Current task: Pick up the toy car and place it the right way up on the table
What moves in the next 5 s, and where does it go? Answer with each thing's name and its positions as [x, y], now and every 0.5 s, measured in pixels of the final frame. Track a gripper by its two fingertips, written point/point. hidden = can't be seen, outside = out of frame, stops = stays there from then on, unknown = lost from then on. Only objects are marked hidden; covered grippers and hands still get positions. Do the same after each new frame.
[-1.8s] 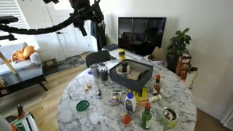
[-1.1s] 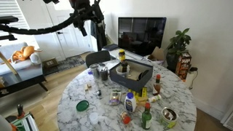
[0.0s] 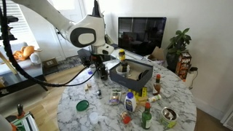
gripper: [103, 79]/[98, 71] [104, 79]/[100, 71] [99, 87]/[99, 78] [97, 91]/[102, 82] [97, 91]/[103, 82] [95, 93]/[102, 85] [95, 94]/[103, 87] [96, 94]/[104, 88] [95, 96]/[104, 90] [99, 97]/[105, 94] [98, 98]/[106, 93]

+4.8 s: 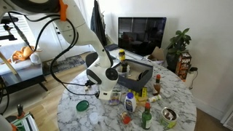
small dark green toy car: hidden hidden hidden hidden hidden [98, 95] [101, 95] [103, 95] [104, 96] [106, 97] [106, 97]
gripper: [99, 97]/[105, 93] [97, 98]/[106, 93] [98, 96]/[103, 94] [99, 95]/[102, 93] [100, 92]/[103, 90] [97, 96]/[100, 94] [100, 95]/[104, 93] [102, 94]/[105, 93] [104, 96]/[107, 94] [107, 95]/[110, 93] [105, 94]/[108, 92]

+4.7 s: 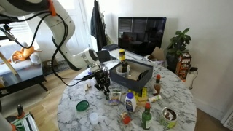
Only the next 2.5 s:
gripper: [107, 94]/[109, 92] [103, 95]/[106, 93] [101, 93]/[108, 89] [99, 85]/[105, 80] [93, 80]/[96, 75] unknown

